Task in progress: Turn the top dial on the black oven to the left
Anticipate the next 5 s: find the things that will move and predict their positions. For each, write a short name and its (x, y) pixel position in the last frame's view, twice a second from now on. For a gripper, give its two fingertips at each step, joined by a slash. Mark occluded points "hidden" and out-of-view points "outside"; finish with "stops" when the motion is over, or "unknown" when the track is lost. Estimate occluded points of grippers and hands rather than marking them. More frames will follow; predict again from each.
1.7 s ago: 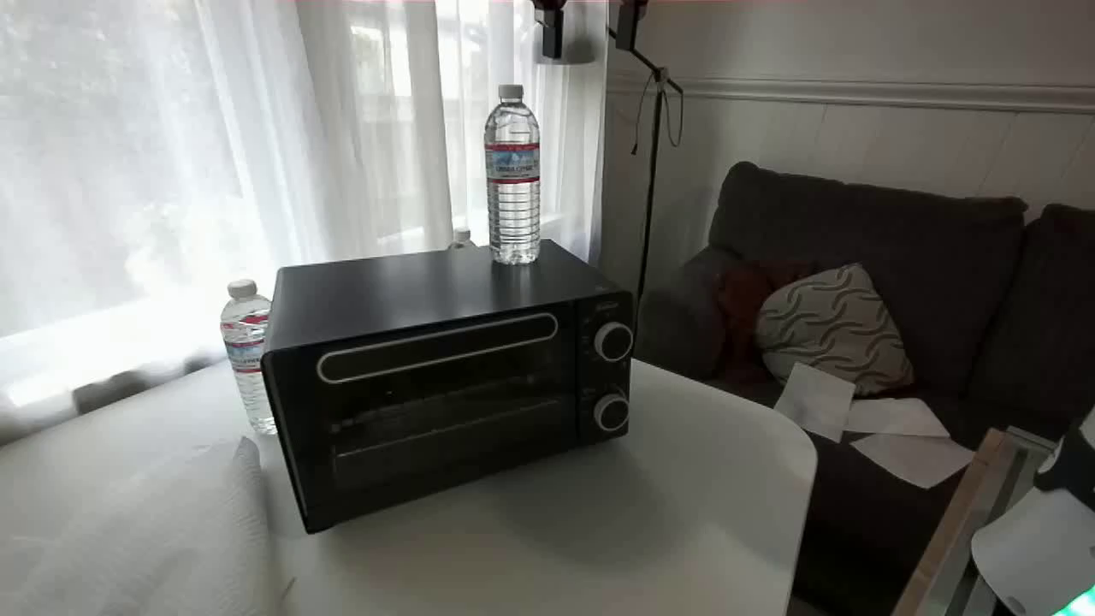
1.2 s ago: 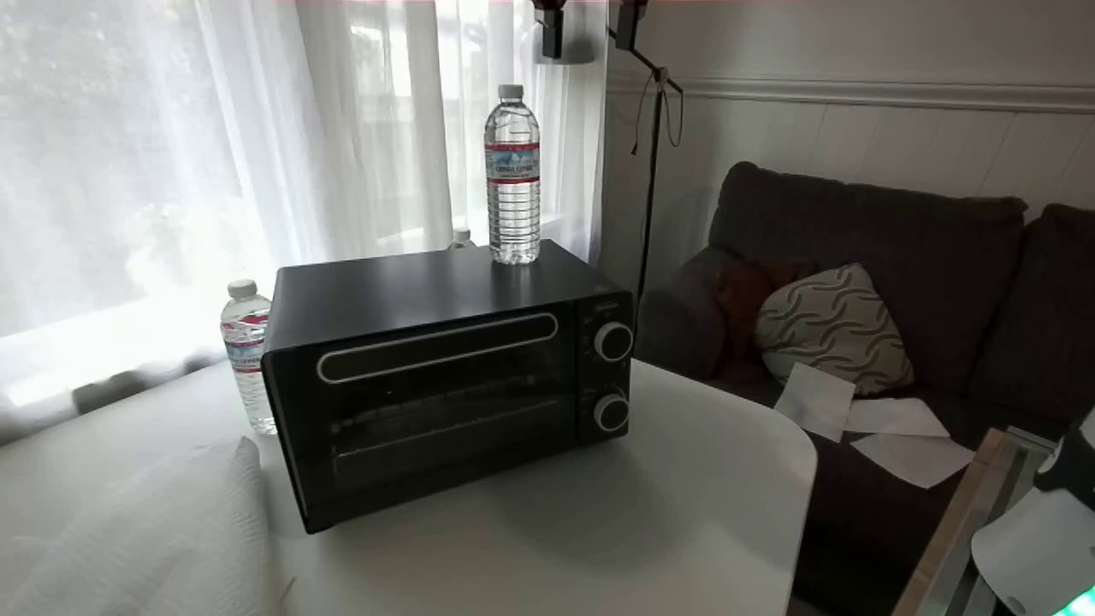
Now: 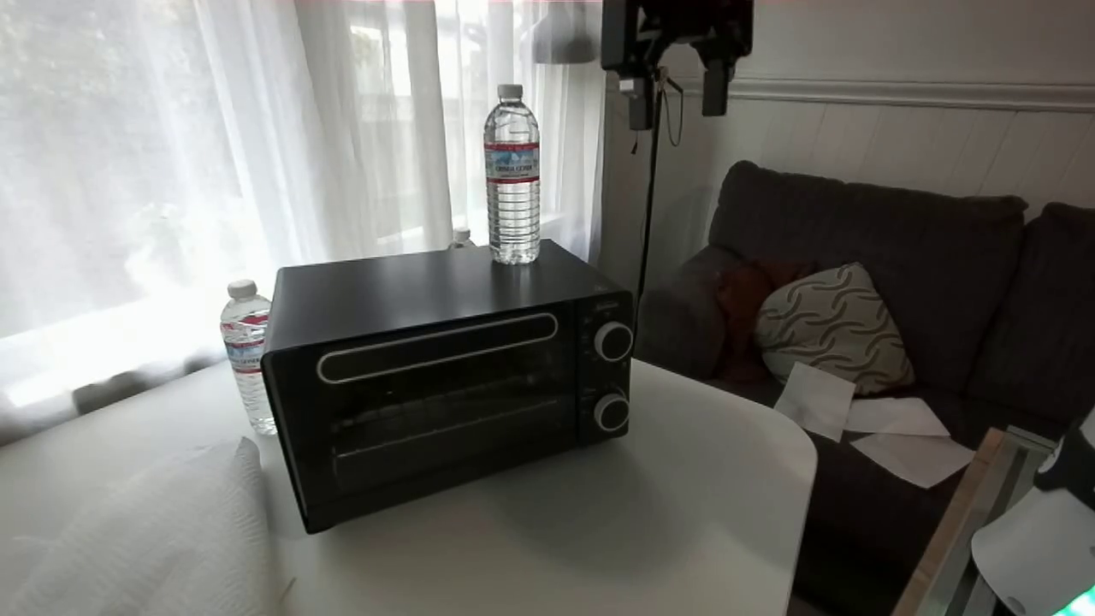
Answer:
gripper: (713, 115)/(646, 129) (764, 197)/(698, 207) (727, 283)/(660, 283) (725, 283)/(659, 283) (719, 298)/(653, 297) (708, 316)/(645, 316) (693, 330)/(632, 328) (683, 336)/(624, 329) (675, 339)/(616, 329) (673, 345)/(613, 333) (670, 353)/(610, 340)

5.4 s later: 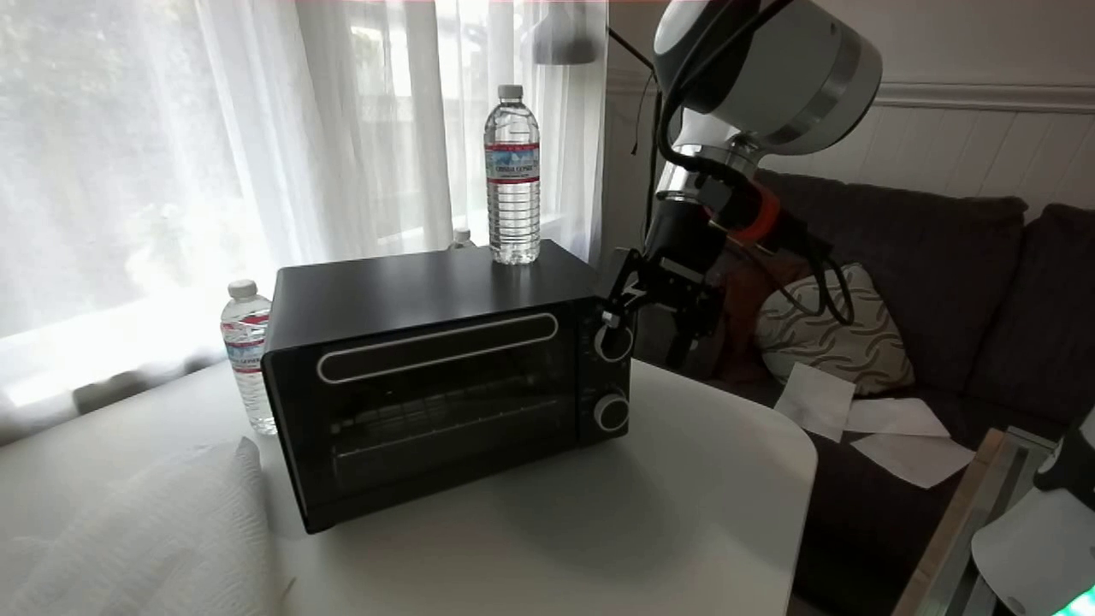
gripper: (672, 367)/(612, 353) (674, 376)/(615, 363) (695, 348)/(633, 340) (707, 329)/(646, 323) (707, 331)/(646, 325) (696, 333)/(635, 324) (687, 339)/(627, 327) (682, 343)/(622, 329) (669, 352)/(608, 335) (667, 356)/(605, 339) (659, 349)/(598, 332)

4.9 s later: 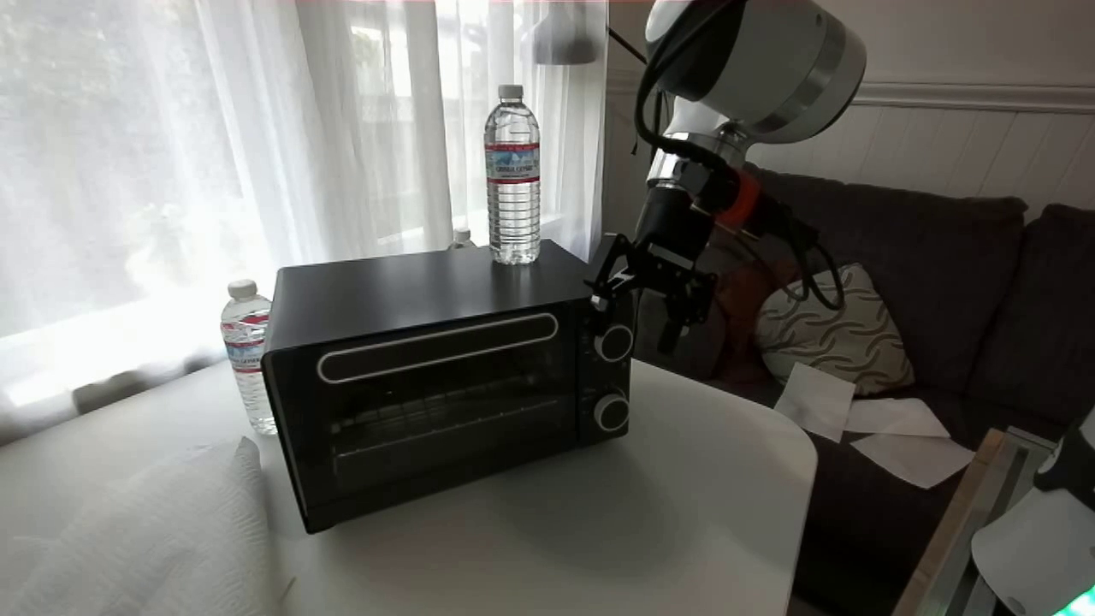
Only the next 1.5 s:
gripper: (663, 353)/(601, 336) (655, 314)/(593, 300) (691, 227)/(630, 225) (710, 125)/(651, 112)

